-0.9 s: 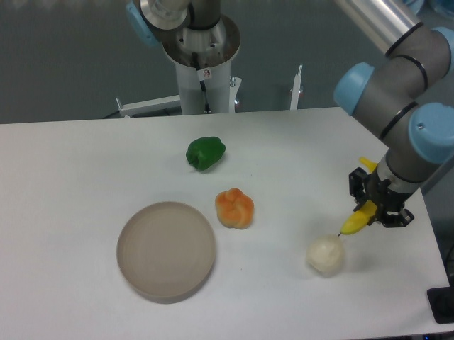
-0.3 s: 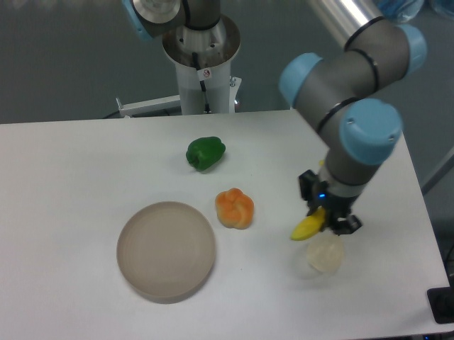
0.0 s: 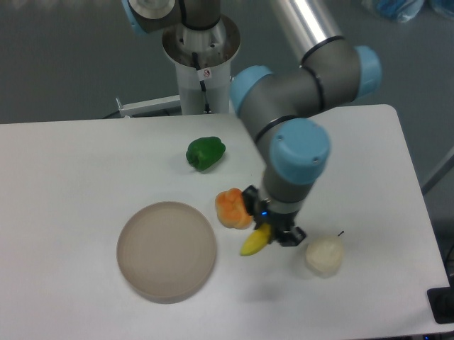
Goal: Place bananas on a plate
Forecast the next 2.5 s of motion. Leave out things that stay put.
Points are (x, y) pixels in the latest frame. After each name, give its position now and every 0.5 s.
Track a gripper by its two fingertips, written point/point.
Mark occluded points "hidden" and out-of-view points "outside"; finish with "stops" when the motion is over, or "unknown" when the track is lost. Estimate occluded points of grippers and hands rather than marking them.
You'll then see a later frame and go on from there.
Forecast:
yellow banana: (267, 218) (196, 251) (178, 260) (182, 260) (185, 260) (189, 260)
gripper: (271, 235)/(267, 231) (199, 262)/(194, 259) (182, 276)/(173, 271) (188, 274)/(163, 260) (203, 274)/(166, 256) (299, 255)/(259, 232)

